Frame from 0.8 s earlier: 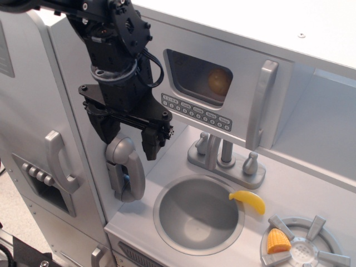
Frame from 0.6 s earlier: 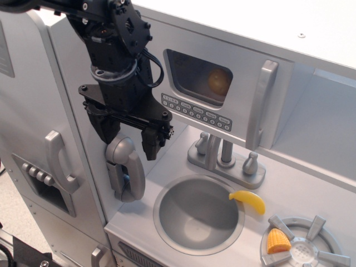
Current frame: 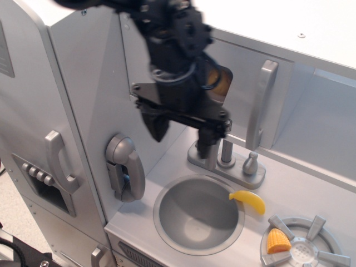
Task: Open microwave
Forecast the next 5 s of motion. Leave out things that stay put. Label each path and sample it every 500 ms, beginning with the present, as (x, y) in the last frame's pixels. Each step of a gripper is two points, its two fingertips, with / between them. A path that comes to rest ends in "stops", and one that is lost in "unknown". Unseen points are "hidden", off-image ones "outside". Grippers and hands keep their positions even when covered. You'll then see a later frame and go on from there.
grey microwave door: (202, 80) (202, 80) (202, 80) (202, 80) (202, 80) (202, 80) (195, 89) (188, 97) (188, 97) (188, 97) (185, 99)
black robot gripper: (159, 141)/(204, 158) (203, 145)/(250, 165) (245, 146)/(293, 169) (237, 125)/(286, 144) (231, 108)/(270, 121) (242, 114)/(263, 121) (216, 130)/(236, 139) (176, 148)/(206, 162) (220, 181)/(274, 208) (295, 175)/(345, 203) (277, 140)/(325, 161)

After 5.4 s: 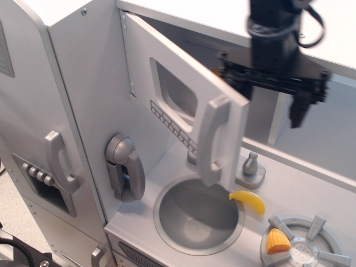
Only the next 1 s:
grey microwave door: (182, 101) (141, 107) (99, 112)
black robot gripper: (244, 113)/(295, 127) (179, 119)/(226, 135) (113, 126)/(158, 142)

